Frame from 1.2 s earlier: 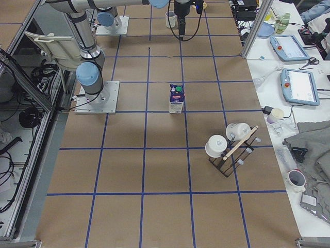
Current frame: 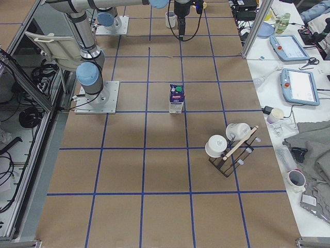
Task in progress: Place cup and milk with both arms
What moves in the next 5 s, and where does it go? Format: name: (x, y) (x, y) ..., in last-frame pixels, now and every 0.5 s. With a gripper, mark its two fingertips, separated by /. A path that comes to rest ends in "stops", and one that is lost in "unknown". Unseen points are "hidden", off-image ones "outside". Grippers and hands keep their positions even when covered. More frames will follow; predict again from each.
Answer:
robot's left gripper: outside outside outside outside outside outside outside/(174, 2) (167, 4)/(171, 9) (166, 8)/(170, 14) (165, 12)/(169, 17) (166, 14)/(170, 19)

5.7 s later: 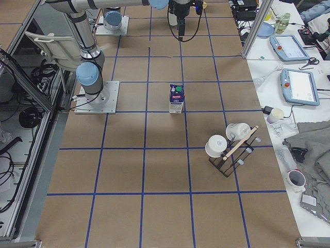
white cup: (173, 18) (183, 19) (193, 19) (198, 28) (201, 39) (200, 46) (200, 48) (199, 49) (199, 49) hidden hidden
robot's left gripper: (171, 15)/(172, 15) (183, 11)/(183, 11) (191, 14)/(192, 15) (195, 26)/(195, 27) (196, 38)/(197, 39) (195, 46)/(196, 46) (194, 48)/(194, 48) (191, 42)/(199, 45) (195, 21)/(204, 25) outside/(199, 1) outside
robot's right gripper: (179, 31)/(180, 41) (179, 31)/(180, 41) (179, 31)/(180, 41) (179, 31)/(180, 41) (179, 31)/(180, 41) (179, 31)/(180, 41) (179, 31)/(180, 41) (180, 32)/(181, 42) (183, 45)/(182, 55) (185, 65)/(185, 77) (182, 81)/(184, 93)

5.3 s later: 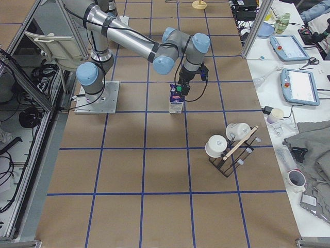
blue and white milk carton: (176, 99) (176, 99) (182, 94) (191, 86) (204, 71) (206, 62) (203, 56) (199, 54) stops
robot's right gripper: (179, 84)/(181, 96) (175, 88)/(177, 96) (178, 87)/(178, 92) (192, 71)/(193, 75) (202, 59)/(204, 63) (204, 50)/(205, 54) (202, 44)/(202, 48) (198, 42)/(198, 46) (197, 40)/(197, 48) (196, 32)/(197, 41) (187, 27)/(188, 36)

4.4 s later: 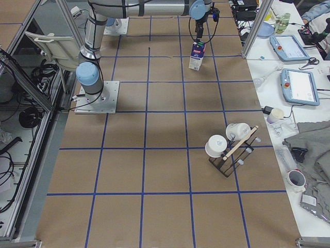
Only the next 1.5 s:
robot's right gripper: (197, 34)/(198, 43) (189, 27)/(189, 36) (180, 31)/(180, 39) (181, 32)/(181, 41)

